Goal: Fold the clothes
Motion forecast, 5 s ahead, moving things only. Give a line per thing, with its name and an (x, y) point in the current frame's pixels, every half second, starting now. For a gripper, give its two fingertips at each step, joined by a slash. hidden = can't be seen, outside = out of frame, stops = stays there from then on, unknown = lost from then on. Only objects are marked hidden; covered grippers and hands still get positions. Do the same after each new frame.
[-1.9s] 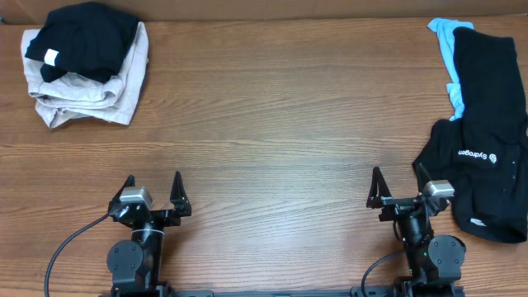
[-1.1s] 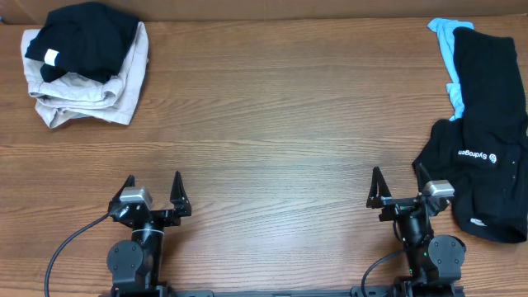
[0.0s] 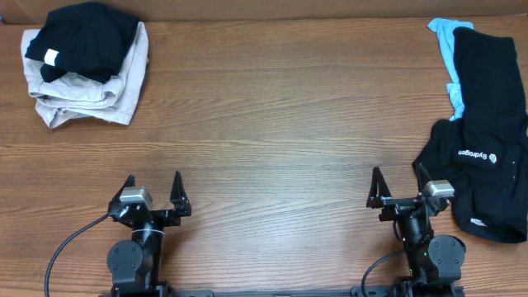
black T-shirt with white logo: (484, 142) (484, 142) (484, 142) (484, 142) (484, 142) (484, 142) (484, 142) (484, 142) (477, 141) (464, 139) (451, 137)
robot's left gripper: (134, 176)/(177, 173) (134, 176)/(177, 173) (133, 176)/(177, 173) (129, 172)/(174, 169) (110, 167)/(162, 165) (100, 128)/(158, 131) (126, 97)/(174, 98) (149, 92)/(190, 96) (151, 93)/(189, 97) (157, 88)/(182, 91) (152, 53)/(161, 54)
robot's right gripper: (376, 168)/(417, 166) (376, 168)/(417, 166) (376, 168)/(417, 166) (371, 169)/(412, 160) (382, 172)/(429, 160) (396, 149)/(449, 140) (376, 107)/(420, 111) (415, 119)/(448, 142) (416, 141)/(442, 163) (425, 163)/(426, 163) (427, 108)/(428, 108)

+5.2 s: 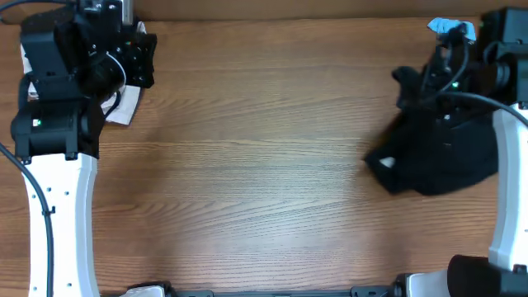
black T-shirt with white logo: (446, 136) (350, 132) (351, 168) (384, 180) (380, 147) (351, 163) (322, 176) (304, 181) (304, 181) (306, 176) (326, 154)
light blue T-shirt: (454, 66) (347, 115) (311, 142) (309, 152) (309, 152) (309, 152) (309, 152) (309, 152) (309, 152) (312, 143) (341, 104)
robot's left gripper: (145, 36)/(153, 38) (125, 34)/(132, 35) (125, 34)/(132, 34) (210, 70)/(222, 77) (286, 99)/(296, 111) (249, 63)/(263, 72) (123, 42)/(143, 41) (131, 47)/(153, 46) (150, 46)/(174, 47) stops
robot's right gripper: (405, 96)/(406, 96) (331, 109)/(332, 109) (406, 152)/(407, 151) (417, 122)/(418, 122) (433, 110)/(435, 110) (383, 109)/(384, 108) (231, 141)/(247, 132) (352, 84)/(390, 101) (362, 127)/(389, 146) (367, 125)/(367, 125) (402, 8)/(403, 8)

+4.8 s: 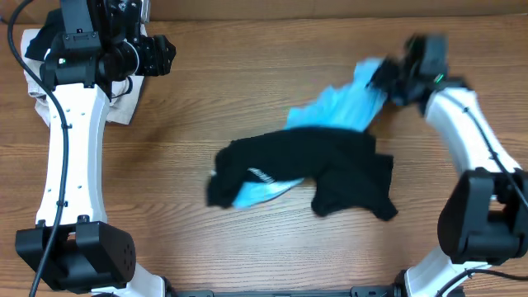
black T-shirt with white logo: (309, 167) (352, 133) (364, 131) (362, 133) (361, 134) (361, 134) (361, 134) (324, 120) (276, 102) (250, 90) (236, 83)
light blue T-shirt: (318, 130) (377, 66) (428, 65) (476, 107) (487, 143) (488, 150) stops
robot's left gripper: (150, 49)/(174, 50) (150, 49)/(174, 50) (150, 49)/(174, 50) (149, 49)/(174, 50) (163, 51)/(190, 55) (263, 102)/(284, 120) (326, 123)/(338, 148) (329, 133)/(329, 133) (295, 48)/(295, 48) (258, 6)/(258, 6) (225, 2)/(225, 2)
robot's right gripper: (379, 70)/(380, 71) outside outside outside outside (505, 55)/outside (503, 51)/outside (503, 51)/outside (463, 49)/(496, 77) (369, 52)/(406, 64) (301, 86)/(330, 91)

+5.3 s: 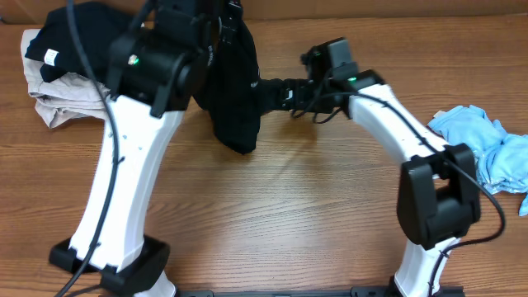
black T-shirt with white logo: (229, 78) (214, 85) (205, 100) (206, 99) (212, 95) (233, 98) (258, 118) (285, 136) (289, 122) stops
robot's left gripper: outside outside outside outside outside outside (115, 67)/(116, 67) (169, 59)/(169, 59) (147, 62)/(189, 62) (134, 82)/(186, 81) (169, 137)/(213, 135)
robot's right gripper: (276, 99)/(303, 102) (276, 100)/(301, 102) (263, 112)/(283, 115) (237, 125)/(254, 128) (273, 119)/(273, 119) (392, 75)/(392, 75) (464, 152)/(464, 152) (424, 88)/(424, 88) (368, 86)/(400, 102) (392, 109)/(430, 131) (383, 144)/(416, 168)

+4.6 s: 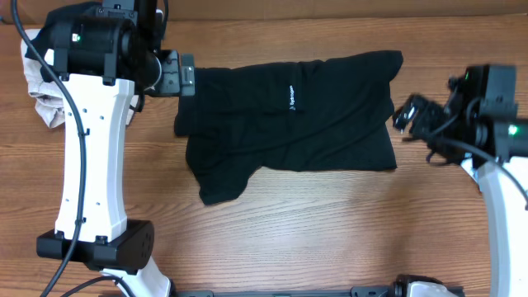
black T-shirt with white logo: (289, 122) (289, 122) (289, 122) (289, 122) (289, 122) (289, 122) (293, 117) (296, 96) (277, 110) (271, 96) (259, 34)
robot's left gripper: (137, 87)/(189, 85) (176, 151)/(218, 149) (196, 192)/(225, 187) (202, 200)/(221, 196) (212, 189)/(213, 188) (209, 187)/(210, 187) (200, 185)/(200, 185) (154, 77)/(154, 77) (60, 34)/(60, 34) outside outside
robot's right gripper: (394, 119)/(431, 142) (383, 141)/(416, 164) (384, 138)/(411, 156) (383, 140)/(409, 158) (383, 147)/(402, 159) (377, 164)/(392, 174) (383, 166)/(383, 166) (437, 97)/(438, 97) (513, 70)/(513, 70) (478, 24)/(478, 24) outside

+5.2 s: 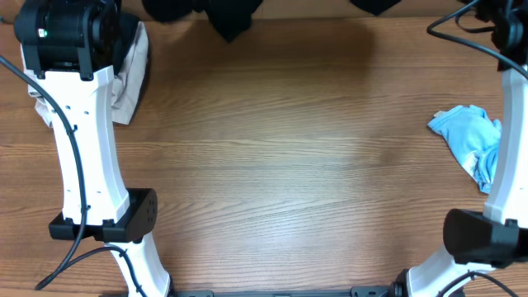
black T-shirt with white logo: (248, 7) (275, 63) (281, 86) (285, 114) (288, 132) (295, 123) stops
robot's left gripper: outside (169, 75)/(169, 75) (172, 119)/(173, 119) (171, 180)/(172, 180) (166, 171)/(166, 171) (177, 122)/(177, 122) (198, 102)/(199, 102) (185, 97)/(222, 99) outside/(237, 9) (241, 42)/(270, 56) (251, 43)/(266, 51)
robot's right gripper: outside (392, 90)/(392, 90) (396, 134)/(396, 134) (398, 190)/(398, 191) (404, 201)/(404, 201) (406, 183)/(406, 183) (398, 166)/(398, 166) (385, 158)/(410, 178) (404, 98)/(438, 118) (403, 98)/(439, 116) (405, 94)/(437, 110)

